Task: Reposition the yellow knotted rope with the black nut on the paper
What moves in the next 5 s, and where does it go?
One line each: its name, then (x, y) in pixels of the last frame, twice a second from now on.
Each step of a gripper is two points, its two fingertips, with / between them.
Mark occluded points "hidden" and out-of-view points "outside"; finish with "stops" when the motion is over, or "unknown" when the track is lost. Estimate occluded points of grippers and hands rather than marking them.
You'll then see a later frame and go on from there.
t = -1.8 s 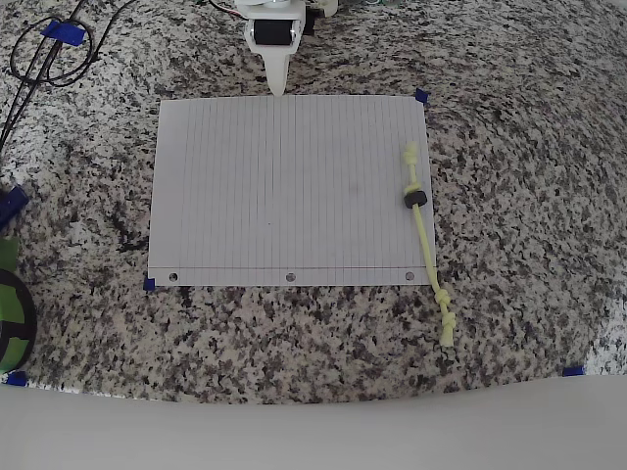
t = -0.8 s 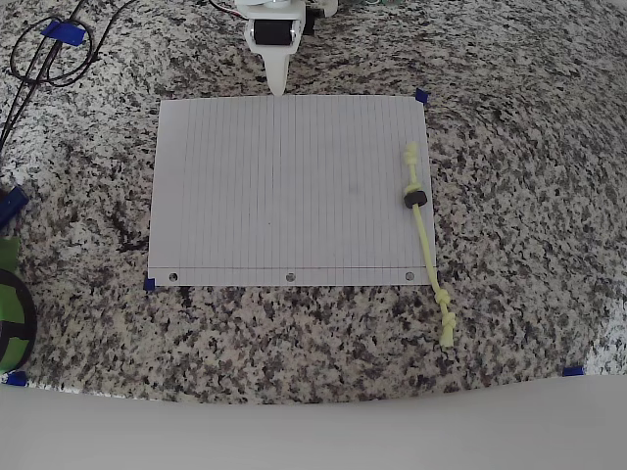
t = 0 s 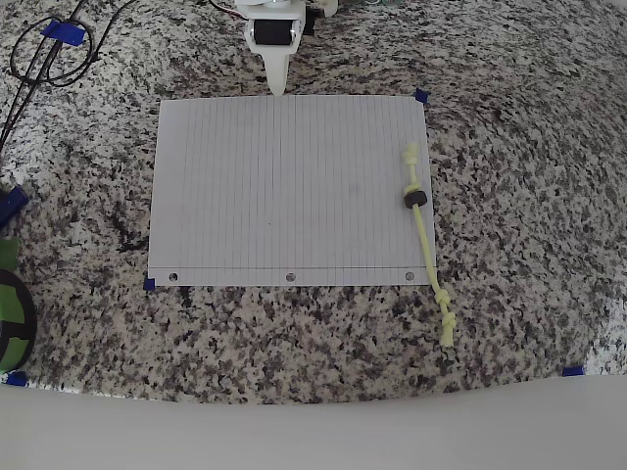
yellow knotted rope with black nut: (425, 241) (425, 241) (425, 241) (425, 241) (425, 241) (425, 241) (425, 241) (425, 241) (427, 242) (428, 247) (360, 205)
white gripper with green pads: (277, 92)/(278, 95) (276, 90)/(277, 94) (282, 74)/(283, 78) (339, 103)/(343, 104) (396, 131)/(403, 130) (408, 150)/(432, 141) (397, 157)/(432, 145) (396, 163)/(430, 150) (398, 164)/(419, 158) (421, 167)/(440, 165) (366, 137)/(382, 138)

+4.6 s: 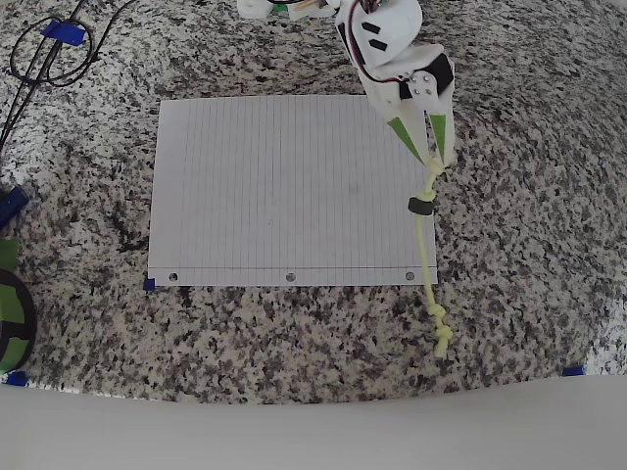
yellow knotted rope with black nut: (428, 249) (343, 193) (236, 141) (142, 111) (142, 115) (195, 135) (238, 147) (256, 148) (273, 153) (279, 160) (279, 160)
white gripper with green pads: (427, 167)/(446, 166) (351, 129)/(367, 131) (242, 82)/(253, 85) (133, 64)/(143, 69) (149, 82)/(160, 87) (237, 105)/(250, 107) (296, 111)/(311, 110) (319, 111)/(334, 110) (336, 110)/(353, 109) (313, 115)/(332, 118) (251, 129)/(266, 143)

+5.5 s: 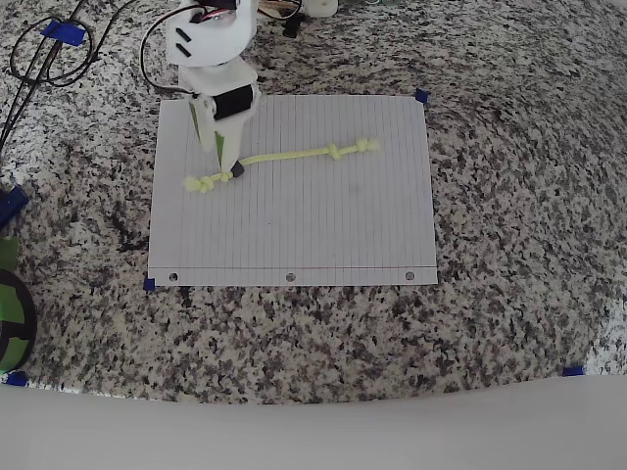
yellow knotted rope with black nut: (279, 160) (279, 160) (279, 160) (279, 160) (278, 158) (266, 157) (184, 159) (144, 133) (127, 127) (127, 132) (198, 140)
white gripper with green pads: (207, 152)/(224, 173) (203, 162)/(220, 184) (199, 172)/(215, 194) (198, 176)/(212, 197) (199, 176)/(209, 194) (188, 175)/(195, 189) (124, 144)/(136, 157) (94, 96)/(111, 116) (90, 93)/(109, 109) (111, 107)/(133, 116) (220, 116)/(240, 114)

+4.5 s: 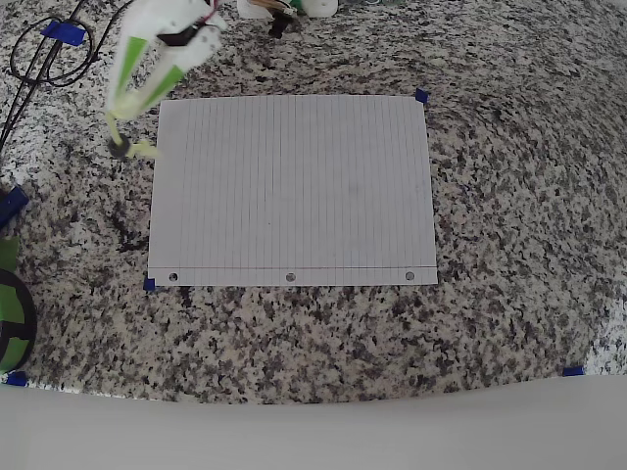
yellow knotted rope with black nut: (127, 132) (198, 140) (250, 145) (264, 143) (271, 141) (275, 145) (279, 149) stops
white gripper with green pads: (111, 107)/(133, 116) (220, 116)/(240, 114) (304, 121)/(322, 111) (331, 118)/(347, 108) (336, 118)/(351, 108) (313, 118)/(324, 114) (291, 119)/(296, 120) (285, 113)/(289, 115) (284, 105)/(286, 108) (283, 98)/(284, 102) (282, 97)/(283, 101)

